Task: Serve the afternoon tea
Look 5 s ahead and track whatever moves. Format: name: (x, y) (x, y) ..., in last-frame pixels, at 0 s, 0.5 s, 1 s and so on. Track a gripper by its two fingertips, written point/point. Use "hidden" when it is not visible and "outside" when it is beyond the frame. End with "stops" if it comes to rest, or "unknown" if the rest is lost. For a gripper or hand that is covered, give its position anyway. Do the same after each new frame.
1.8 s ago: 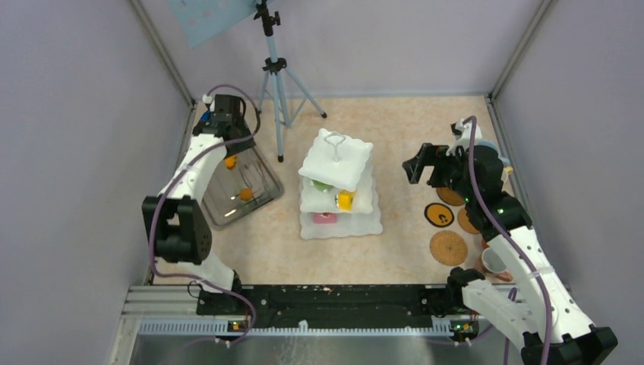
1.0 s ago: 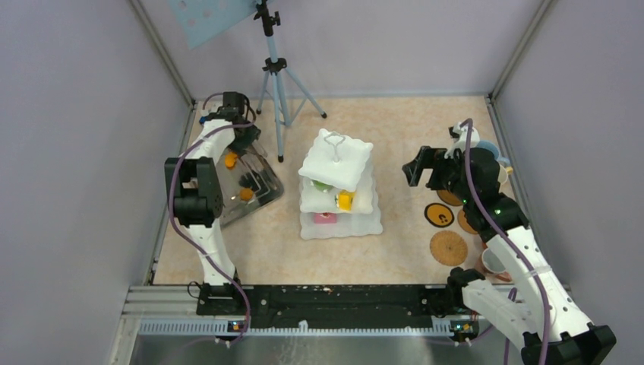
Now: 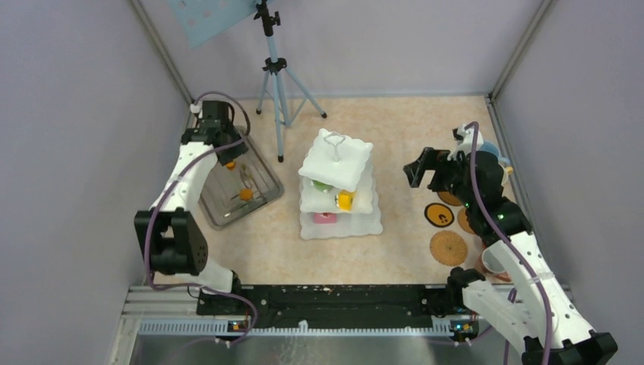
pink-tipped tongs: (236, 163) (261, 202) (283, 244) (317, 265) (347, 249) (354, 242) (350, 241) (330, 246) (293, 232) (257, 203) (244, 190)
yellow cake slice: hidden hidden (312, 237) (347, 245) hidden (360, 219) stops
robot's left gripper: (233, 158)/(243, 152) (252, 205)/(265, 203) (271, 250)/(283, 252) (307, 266)/(318, 275) (334, 246)/(344, 255) (337, 240)/(347, 248) (334, 238)/(347, 249) (311, 242)/(323, 252) (281, 233)/(294, 238) (235, 200)/(251, 194) (237, 197)/(254, 191)

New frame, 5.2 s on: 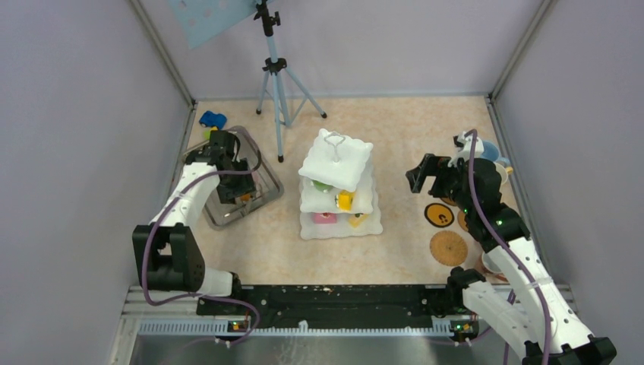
pink-tipped tongs: (245, 190) (246, 193) (246, 197) (248, 201) (249, 205) (247, 202) (255, 190) (270, 173) (284, 172) (279, 172) (267, 164)
robot's left gripper: (236, 202)/(254, 196) (235, 206)/(252, 200) (237, 209)/(253, 206) (239, 212)/(255, 209) (240, 216)/(256, 213) (239, 215)/(252, 213) (236, 196)/(250, 194) (250, 165)/(264, 164) (274, 179)/(286, 184) (284, 194)/(294, 200) (281, 190)/(296, 200)

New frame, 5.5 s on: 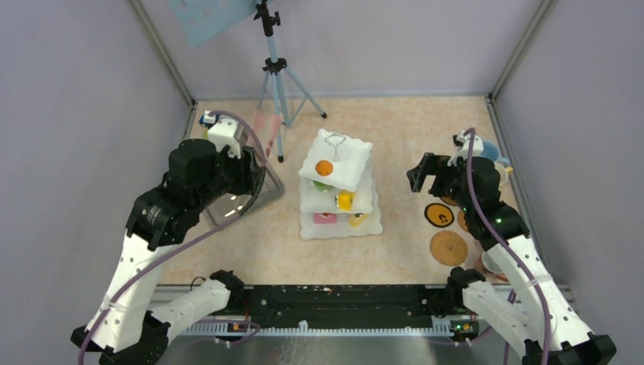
pink-tipped tongs: (256, 157) (239, 164) (234, 172) (235, 177) (242, 175) (268, 160) (289, 149) (293, 154) (297, 158) (267, 155) (238, 166)
orange fish-shaped pastry: hidden hidden hidden hidden hidden hidden (312, 111) (319, 128) (326, 146) stops
robot's left gripper: (246, 168)/(263, 171) (228, 170)/(246, 165) (221, 182)/(239, 175) (225, 184)/(241, 179) (229, 180)/(235, 178) (251, 147)/(258, 147) (290, 163)/(295, 167) (294, 173)/(302, 179) (292, 171)/(303, 179) (248, 152)/(266, 156) (223, 181)/(239, 177)

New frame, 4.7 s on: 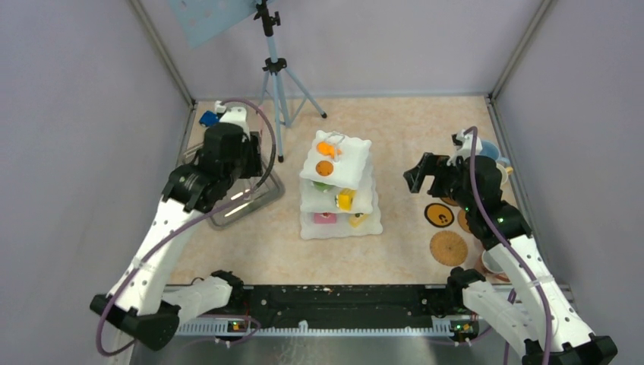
pink-tipped tongs: (250, 154) (231, 174) (225, 178) (223, 176) (224, 149) (262, 137) (299, 159) (313, 185) (317, 190) (313, 187) (299, 178)
orange fish-shaped pastry: hidden hidden hidden hidden hidden (272, 98) (328, 117) (345, 153) (349, 163) (346, 163) (347, 169)
robot's left gripper: (241, 160)/(259, 160) (220, 184)/(236, 179) (216, 185)/(231, 178) (216, 182)/(227, 177) (221, 173)/(230, 169) (259, 130)/(269, 132) (292, 171)/(298, 180) (311, 202)/(317, 210) (304, 197)/(311, 204) (301, 194)/(312, 205) (289, 181)/(300, 192)

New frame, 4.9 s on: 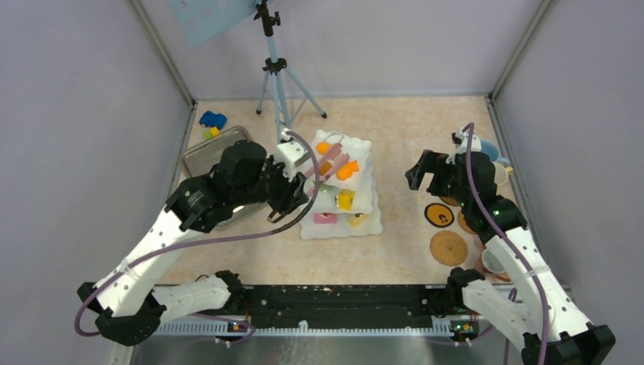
pink-tipped tongs: (310, 182) (222, 149) (230, 166) (239, 183) (241, 189) stops
orange coaster with black rim: (439, 215) (439, 215) (439, 215) (439, 215) (439, 215) (439, 215) (439, 215) (439, 215) (437, 215) (421, 218) (403, 222)
robot's left gripper: (297, 187)/(307, 198) (220, 159)/(240, 156) (232, 179)/(247, 171) (242, 200)/(256, 191) (237, 204)/(256, 191) (234, 175)/(259, 163) (251, 153)/(280, 153) (239, 161)/(271, 160) (234, 160)/(266, 158) (235, 161)/(267, 159) (251, 176)/(280, 175)
robot's right gripper: (407, 172)/(436, 176) (408, 172)/(437, 175) (410, 174)/(439, 177) (410, 175)/(440, 177) (411, 175)/(440, 178) (415, 177)/(446, 181) (427, 190)/(455, 203) (432, 204)/(458, 221) (431, 201)/(457, 215) (413, 210)/(434, 219) (400, 226)/(423, 236)

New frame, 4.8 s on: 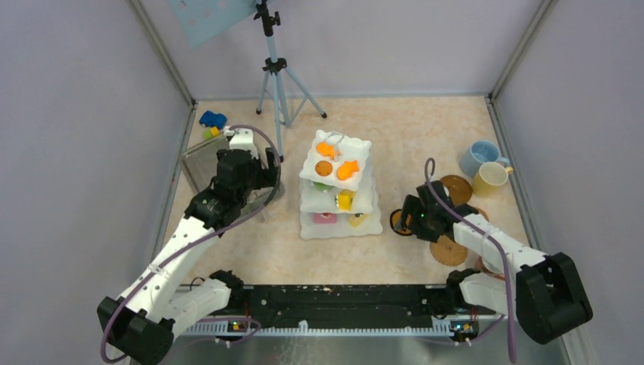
orange coaster with black rim: (404, 222) (403, 222) (400, 225) (394, 238) (384, 261) (365, 258) (346, 254) (334, 257) (325, 259) stops
robot's left gripper: (244, 168)/(275, 167) (260, 202)/(286, 197) (274, 224)/(298, 220) (290, 230)/(309, 227) (295, 238)/(312, 234) (295, 238)/(312, 235) (293, 239)/(311, 236) (292, 240)/(310, 237) (293, 245)/(310, 241) (303, 257)/(323, 261) (294, 240)/(316, 241)
robot's right gripper: (396, 227)/(417, 235) (402, 204)/(419, 213) (396, 205)/(411, 212) (386, 221)/(400, 227) (390, 237)/(411, 246) (384, 256)/(397, 264) (351, 249)/(367, 255) (339, 248)/(349, 251) (356, 250)/(369, 257) (358, 249)/(369, 255) (332, 254)/(343, 259)

